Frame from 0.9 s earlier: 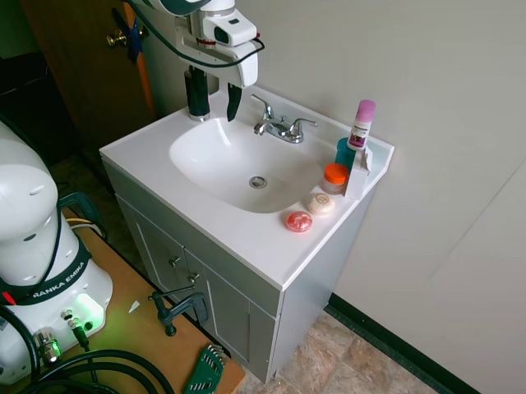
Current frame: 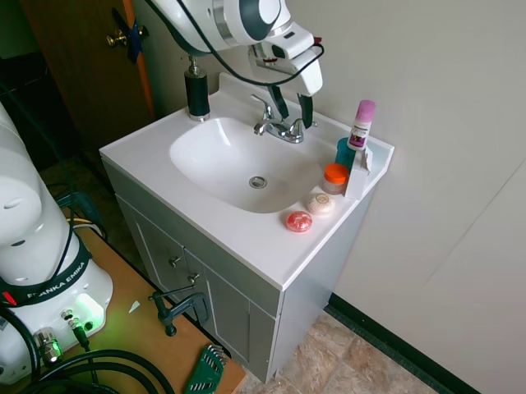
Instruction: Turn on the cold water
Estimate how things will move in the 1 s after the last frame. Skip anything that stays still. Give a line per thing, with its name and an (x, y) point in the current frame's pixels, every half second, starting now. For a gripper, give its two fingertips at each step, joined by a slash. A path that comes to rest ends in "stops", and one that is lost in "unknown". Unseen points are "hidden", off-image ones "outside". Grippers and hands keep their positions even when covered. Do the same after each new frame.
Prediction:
gripper: (307, 123)/(286, 113) (332, 116)/(312, 107) (339, 123)/(319, 115)

